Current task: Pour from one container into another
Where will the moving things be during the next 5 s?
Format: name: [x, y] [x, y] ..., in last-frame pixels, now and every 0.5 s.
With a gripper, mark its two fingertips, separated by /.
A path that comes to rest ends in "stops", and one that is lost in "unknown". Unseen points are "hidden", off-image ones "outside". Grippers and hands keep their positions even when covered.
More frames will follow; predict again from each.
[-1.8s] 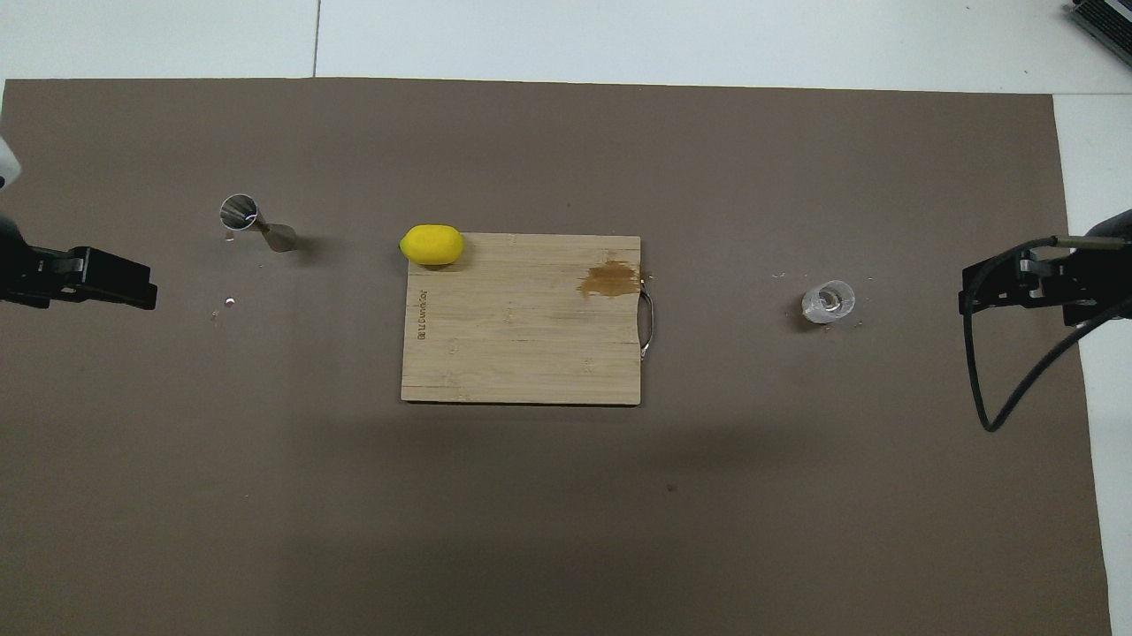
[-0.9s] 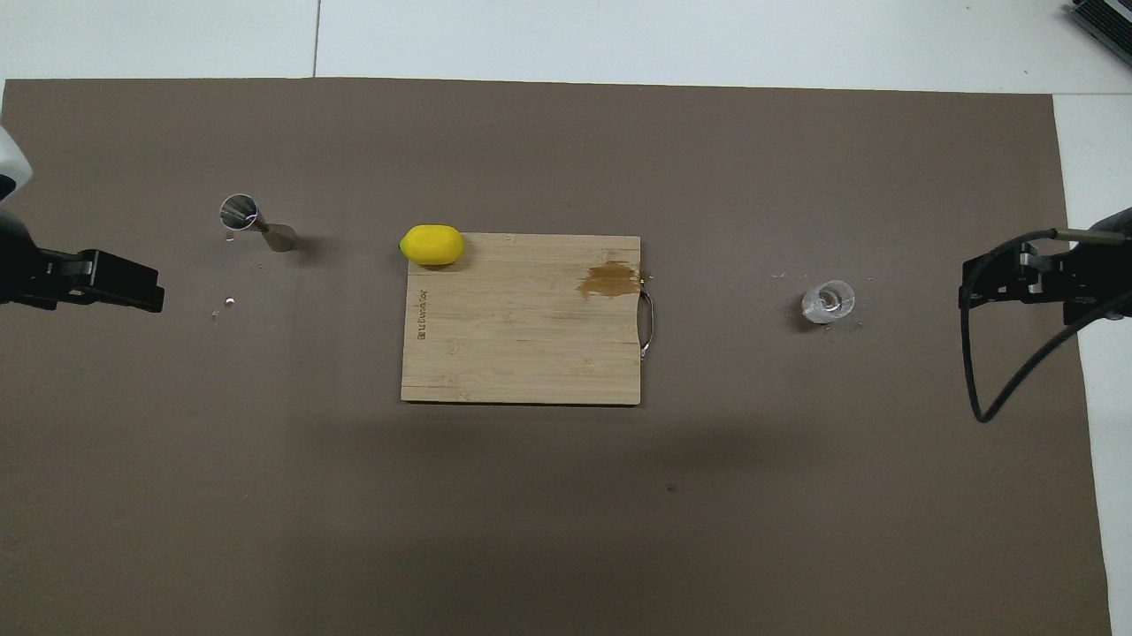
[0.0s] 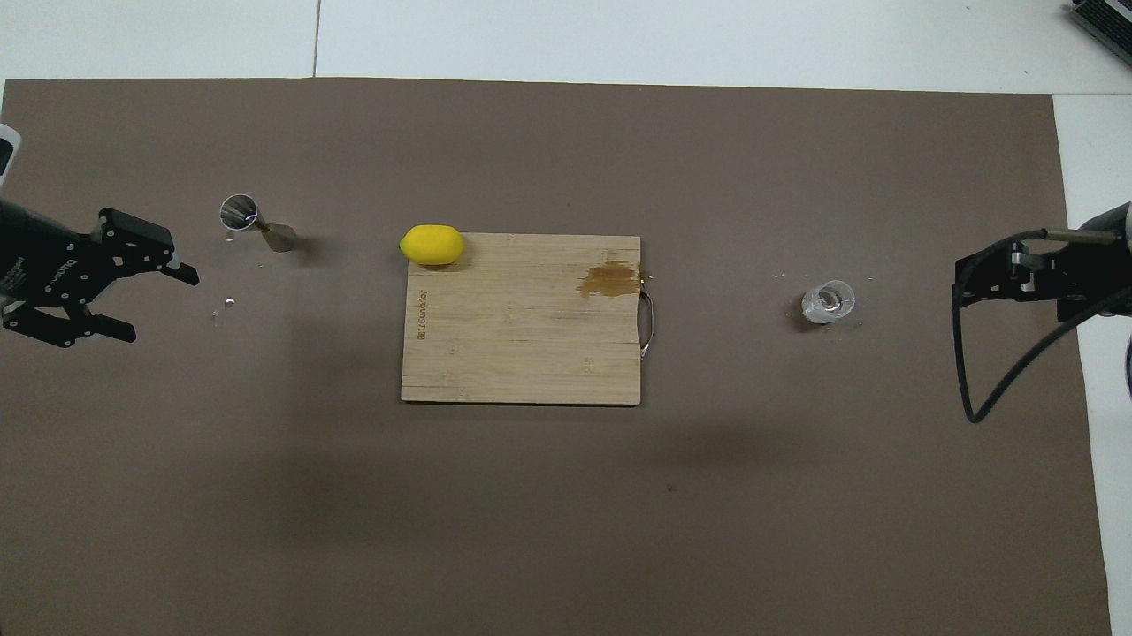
steel jigger: [257, 223] [257, 223] [257, 223] [257, 223] [257, 223] [257, 223] [257, 223] [257, 223] [262, 220] [299, 212] [405, 220]
robot's left gripper: [188, 274]/[128, 327] [194, 217]/[193, 295] [184, 203]/[214, 263] [196, 196]/[231, 245] [217, 187]/[253, 233] [220, 192]/[252, 230] [224, 197]/[250, 227] [226, 196]/[252, 226] [232, 198]/[252, 222] [264, 181]/[280, 211] [384, 188]/[394, 220]

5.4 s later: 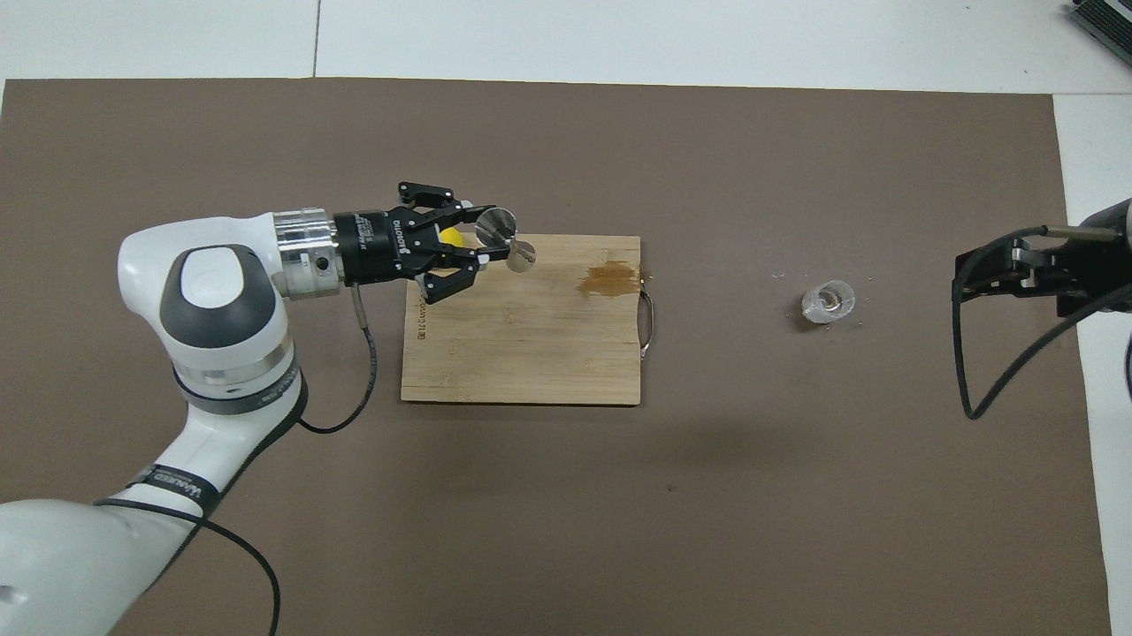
steel jigger: [506, 238] [583, 267] [599, 274] stops
robot's left gripper: [488, 209]/[499, 243] [578, 243]/[592, 275] [595, 247]/[610, 278] [592, 248]/[607, 279] [582, 239]/[606, 287] [575, 214]/[604, 274] [523, 171]/[548, 248] [395, 138]/[396, 221] [263, 172]/[221, 240] [192, 260]/[108, 270] [155, 293]/[56, 288]
robot's right gripper: [1059, 305]/[960, 291] [1058, 305]/[960, 291] [1058, 305]/[959, 291] [1058, 305]/[959, 291] [1058, 305]/[959, 292] [1058, 305]/[959, 292] [1062, 306]/[964, 291] [1034, 305]/[947, 274] [961, 319]/[910, 259] [906, 318]/[882, 255] [876, 323]/[870, 264]

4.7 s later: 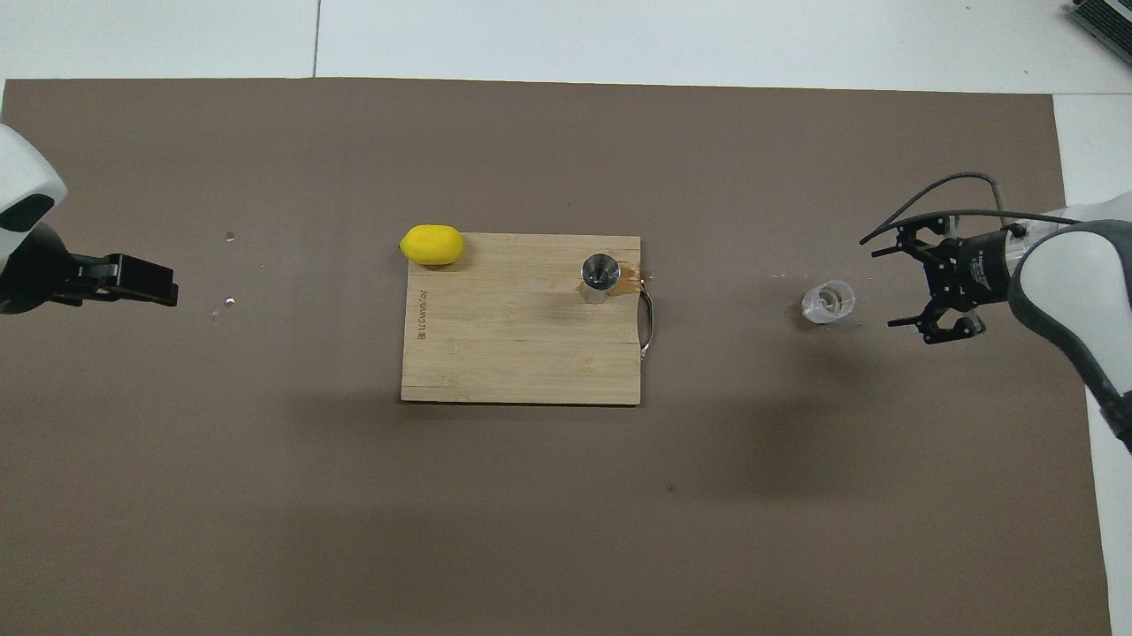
small clear glass: [828, 302] [828, 302] [828, 302] [828, 302] [822, 298] [791, 273] [735, 240] [684, 227] [643, 240] [638, 247] hidden
robot's left gripper: [166, 289]/[77, 290] [154, 299]/[55, 293] [135, 315]/[32, 311] stops
robot's right gripper: [890, 319]/[876, 256] [874, 327]/[869, 269] [856, 329]/[854, 273] [829, 324]/[827, 270] [821, 316]/[819, 284] [788, 295]/[787, 262] [723, 258]/[726, 224] [683, 248]/[686, 212] [649, 260]/[646, 223] [656, 262]/[648, 226] [660, 261]/[648, 226]

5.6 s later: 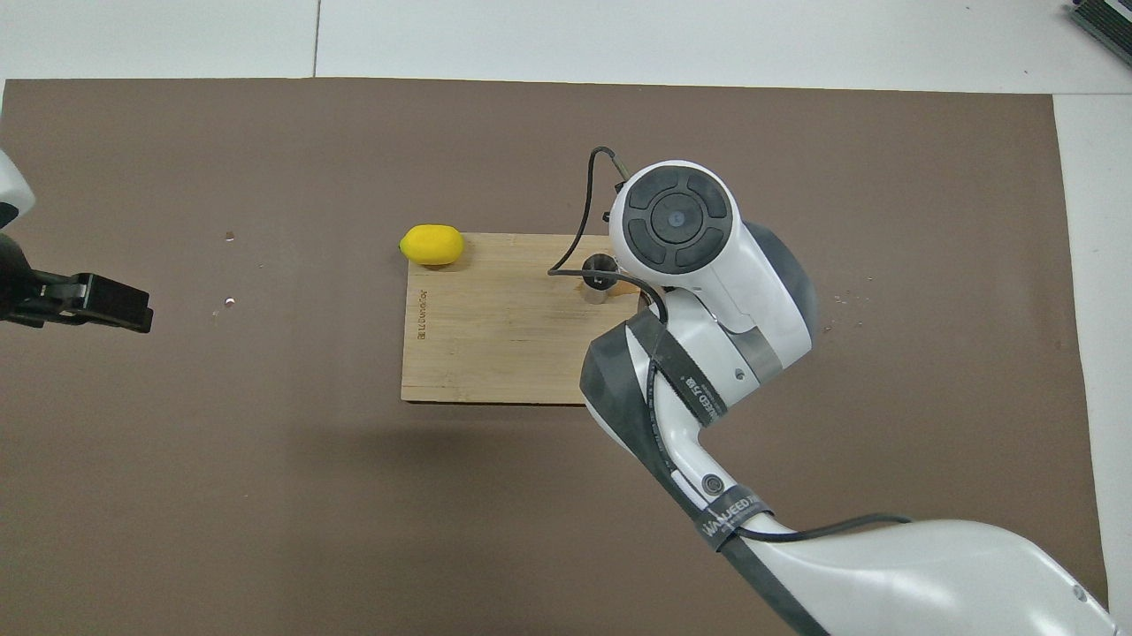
small clear glass: hidden hidden hidden hidden hidden hidden hidden hidden [690, 230] [766, 236] [811, 262]
robot's right gripper: [660, 257]/[643, 224] [654, 256]/[635, 223] [656, 252]/[633, 222] [658, 251]/[635, 221] [656, 252]/[632, 223] [650, 256]/[625, 227] [652, 255]/[628, 226] [653, 259]/[633, 227] [696, 246]/[685, 210] [770, 256]/[764, 222] [809, 279]/[805, 246]

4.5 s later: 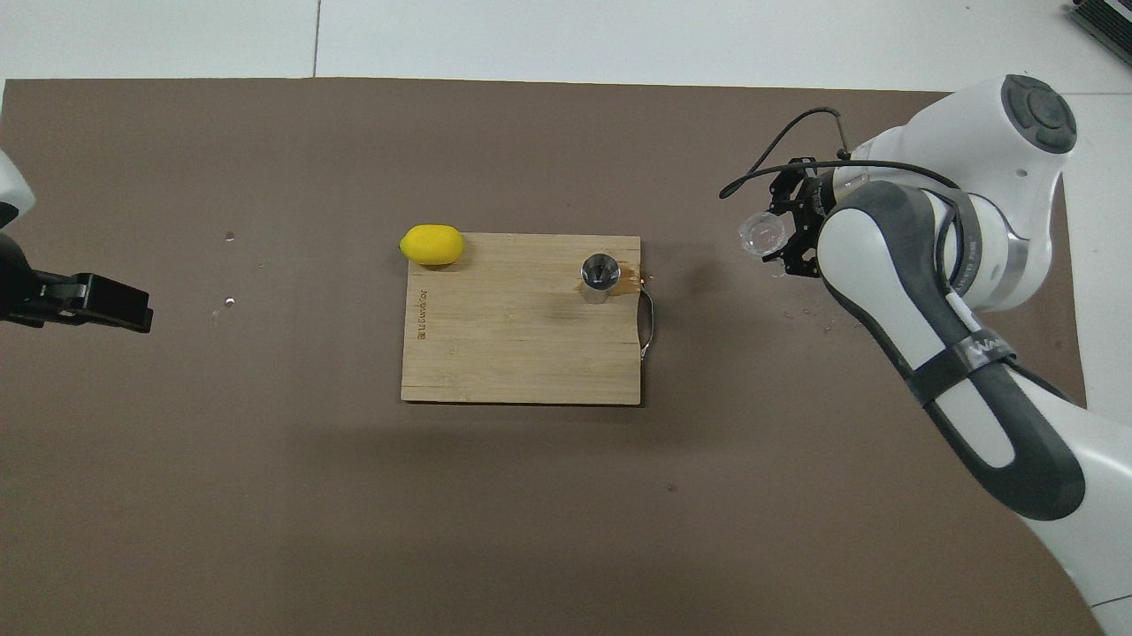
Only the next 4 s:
small clear glass: [764, 235] [810, 261] [827, 289] [817, 313] [815, 316] [815, 316] hidden [815, 316] [815, 316]
robot's right gripper: [768, 254]/[762, 220] [808, 278]/[804, 245] [825, 305]/[821, 273] [815, 330]/[810, 294] [839, 331]/[829, 268] [868, 361]/[824, 312] [839, 364]/[776, 336] [911, 328]/[836, 301] [1038, 315]/[945, 288]

